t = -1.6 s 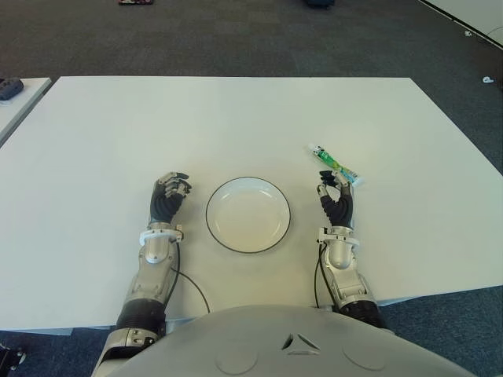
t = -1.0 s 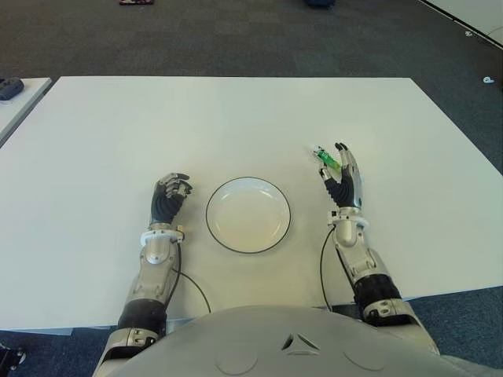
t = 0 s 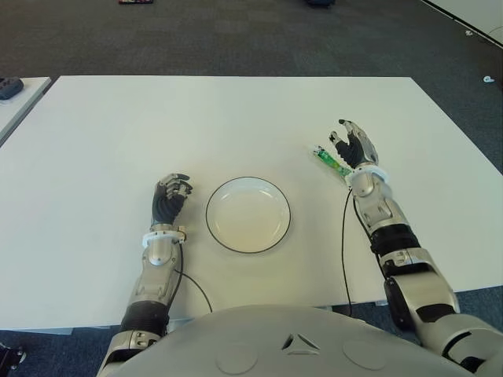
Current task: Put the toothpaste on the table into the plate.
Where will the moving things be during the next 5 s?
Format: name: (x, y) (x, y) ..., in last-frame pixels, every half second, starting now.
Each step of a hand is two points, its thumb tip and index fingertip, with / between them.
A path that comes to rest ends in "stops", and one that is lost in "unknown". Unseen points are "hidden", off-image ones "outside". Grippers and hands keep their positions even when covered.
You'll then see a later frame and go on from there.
right robot hand: (333, 134)/(339, 121) (331, 138)/(337, 127) (329, 143)/(335, 135) (328, 152)/(334, 147) (331, 159)/(334, 150) (326, 162)/(333, 151) (322, 165)/(332, 152) (320, 166)/(331, 151) (320, 163)/(326, 153) (325, 163)/(332, 155) (326, 163)/(332, 155)

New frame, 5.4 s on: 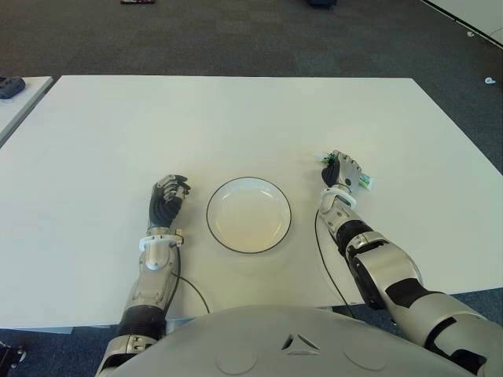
green toothpaste tube: (344, 170) (344, 168) (340, 156) (327, 139) (301, 141) (269, 159) (247, 187) (247, 193) (247, 199) (251, 213) (251, 213)
right robot hand: (326, 163)/(332, 155) (327, 160)/(332, 152) (324, 148)/(329, 139) (315, 137)/(319, 124) (288, 144)/(286, 127) (262, 169)/(254, 154) (244, 199)/(232, 185) (240, 205)/(229, 192) (237, 212)/(226, 199) (236, 223)/(221, 193) (229, 220)/(219, 185)

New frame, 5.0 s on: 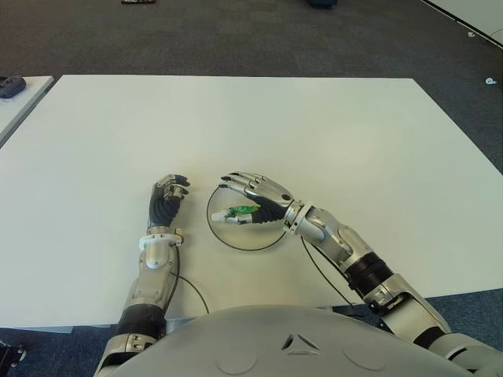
right robot hand: (229, 220)/(219, 185) (235, 213)/(226, 178) (250, 197)/(244, 158) (289, 165)/(287, 134) (315, 157)/(305, 134) (324, 166)/(314, 148) (318, 174)/(310, 161) (315, 180)/(307, 170) (311, 184)/(303, 176) stops

